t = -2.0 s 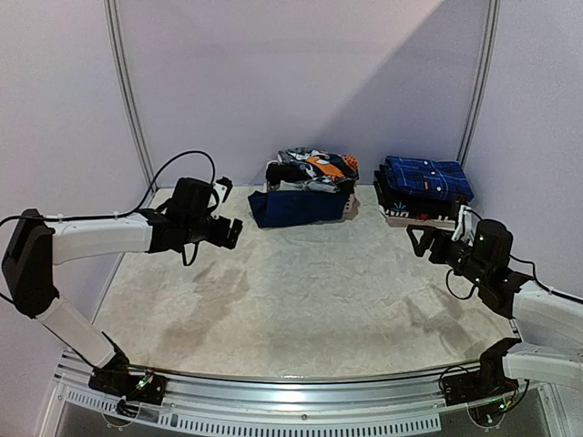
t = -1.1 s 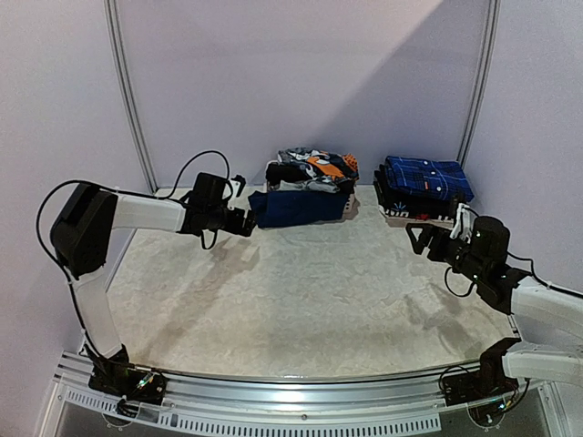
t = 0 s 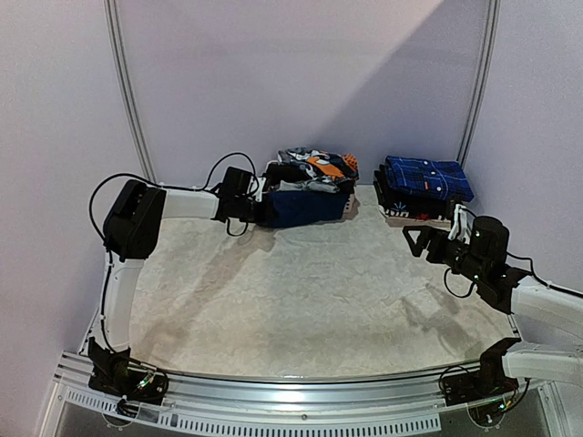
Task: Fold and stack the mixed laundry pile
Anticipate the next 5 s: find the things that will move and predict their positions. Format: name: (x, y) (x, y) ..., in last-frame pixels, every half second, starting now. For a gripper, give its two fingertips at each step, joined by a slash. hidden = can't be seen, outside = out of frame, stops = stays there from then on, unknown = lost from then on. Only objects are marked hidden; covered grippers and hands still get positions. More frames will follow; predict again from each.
navy Mickey Mouse T-shirt: (298, 208) (300, 206) (293, 203) (282, 196) (270, 205) (222, 230) (207, 257) (222, 272) (239, 276) (243, 277) (243, 277)
pink basket of mixed laundry: (312, 188) (310, 189) (305, 192) (300, 195) stops
robot's left gripper: (276, 215)/(276, 215) (276, 198)/(276, 198) (279, 183)/(279, 183) (278, 166)/(278, 166) (262, 124)/(262, 124) (203, 142)/(203, 142) (198, 200)/(198, 201) (247, 248)/(247, 248) (284, 250)/(291, 254) (250, 229)/(273, 242) (219, 260)/(241, 270)
robot's right gripper: (404, 229)/(428, 234) (403, 229)/(427, 233) (404, 228)/(427, 232) (404, 229)/(427, 233) (404, 229)/(427, 233) (402, 231)/(426, 235) (401, 230)/(425, 234) (399, 231)/(424, 235) (399, 231)/(424, 235) (396, 234)/(420, 238) (362, 244)/(383, 242)

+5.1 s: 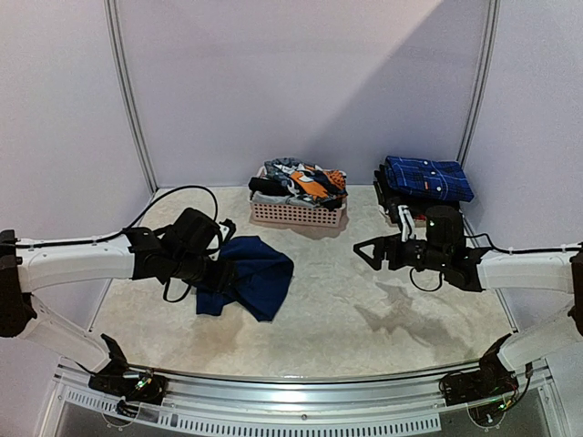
navy Mickey Mouse T-shirt: (243, 277) (243, 277) (243, 277) (243, 277) (243, 277) (244, 277) (245, 276) (259, 286) (273, 297) stops
robot's left gripper: (217, 268)/(237, 278) (233, 283)/(247, 289) (247, 287)/(249, 288) (241, 284)/(251, 288) (234, 288)/(250, 294) (231, 290)/(247, 296) (245, 289)/(245, 289) (279, 264)/(279, 264) (302, 292)/(306, 295) (261, 267)/(285, 288) (224, 286)/(246, 300)
robot's right gripper: (354, 248)/(376, 243) (352, 252)/(375, 245) (352, 250)/(376, 243) (352, 251)/(376, 244) (352, 254)/(376, 247) (350, 254)/(374, 248) (350, 254)/(374, 248) (355, 247)/(380, 241) (364, 244)/(390, 238) (354, 252)/(378, 244) (303, 292)/(324, 269)

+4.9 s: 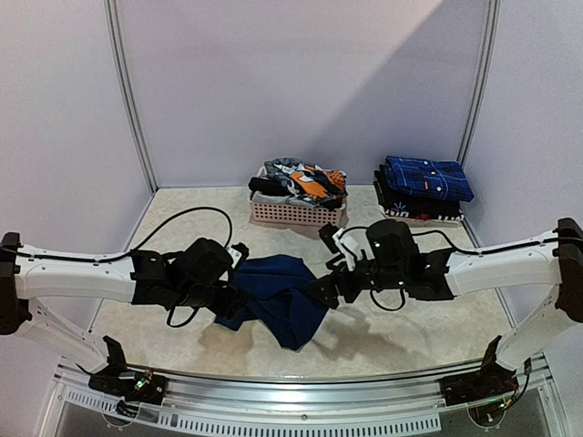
navy Mickey Mouse T-shirt: (274, 299) (274, 298) (276, 295) (282, 285) (296, 269) (317, 273) (337, 279) (356, 287) (362, 291) stops
robot's left gripper: (224, 286)/(247, 301) (214, 285)/(237, 295) (240, 283)/(240, 283) (233, 256)/(234, 256) (228, 234)/(228, 234) (237, 228)/(237, 228) (229, 255)/(248, 264) (266, 281)/(285, 300) (324, 254)/(342, 270) (339, 256)/(354, 268) (344, 269)/(352, 274)
robot's right gripper: (305, 290)/(327, 267) (292, 301)/(316, 277) (302, 291)/(306, 287) (321, 275)/(322, 274) (348, 241)/(349, 240) (391, 231)/(392, 230) (406, 245)/(407, 245) (412, 250)/(414, 249) (425, 260)/(426, 260) (428, 268)/(429, 267) (428, 270)/(429, 270)

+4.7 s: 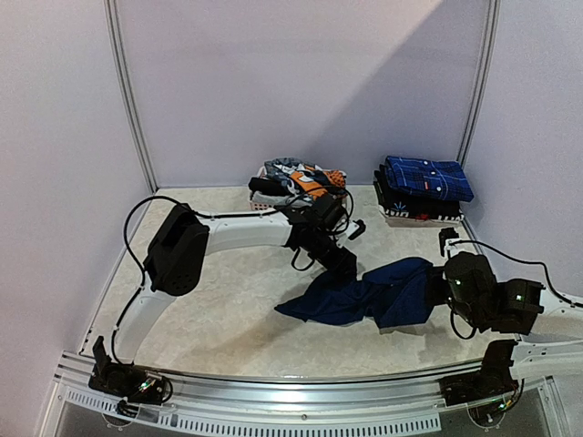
navy Mickey Mouse T-shirt: (364, 296) (359, 294) (353, 291) (325, 290) (308, 290) (309, 294) stops
robot's left gripper: (340, 262)/(354, 273) (347, 273)/(348, 273) (298, 255)/(298, 255) (218, 246)/(219, 246) (210, 254)/(210, 254) (214, 261)/(214, 261) stops
robot's right gripper: (428, 270)/(429, 269) (428, 270)/(429, 270) (418, 266)/(419, 266) (380, 265)/(382, 265) (372, 260)/(373, 260) (375, 264)/(385, 262) (366, 274)/(383, 267) (352, 296)/(368, 289) (334, 292)/(350, 284) (344, 292)/(357, 286) (364, 285)/(364, 285)

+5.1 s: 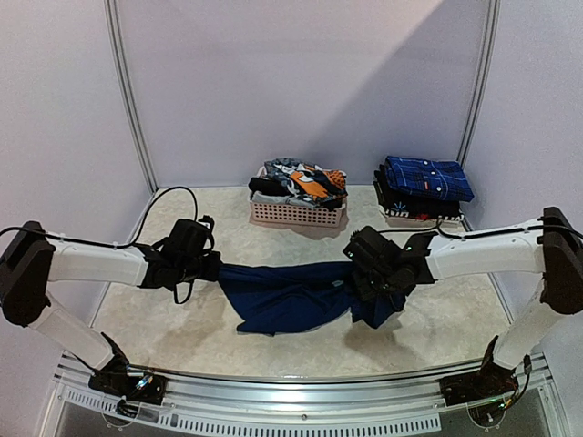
navy Mickey Mouse T-shirt: (310, 295) (302, 293) (300, 293) (297, 292) (291, 290) (287, 253) (302, 229) (314, 238) (295, 315) (291, 318) (289, 317)
robot's left gripper: (213, 261)/(213, 261) (200, 254)/(200, 254) (196, 252)/(196, 252) (188, 244)/(188, 244) (177, 234)/(177, 234) (155, 177)/(155, 177) (104, 118)/(104, 118) (121, 99)/(121, 99) (195, 240)/(195, 240) (198, 235)/(199, 235) (177, 231)/(194, 229)
robot's right gripper: (368, 279)/(369, 279) (398, 264)/(398, 264) (402, 264)/(402, 264) (398, 252)/(398, 252) (401, 232)/(401, 232) (424, 140)/(424, 140) (496, 90)/(496, 90) (503, 61)/(503, 61) (391, 222)/(396, 222) (385, 213)/(393, 214) (391, 223)/(401, 224)

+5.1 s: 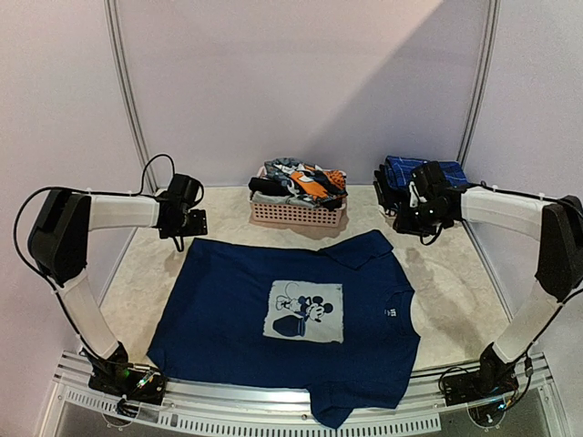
robot's left gripper: (171, 228)/(199, 226) (225, 203)/(253, 213) (332, 229)/(347, 251) (353, 249)/(360, 265) (351, 258)/(358, 272) (351, 261)/(355, 270) (351, 264)/(351, 264) (346, 256)/(346, 256) (319, 226)/(319, 226) (301, 219)/(312, 220) (263, 221)/(276, 224)
robot's right gripper: (394, 226)/(407, 228) (406, 240)/(422, 245) (406, 261)/(422, 266) (404, 263)/(418, 268) (401, 265)/(415, 270) (400, 267)/(414, 272) (395, 263)/(406, 267) (374, 279)/(384, 281) (373, 285)/(384, 288) (372, 279)/(383, 281) (368, 250)/(380, 253)

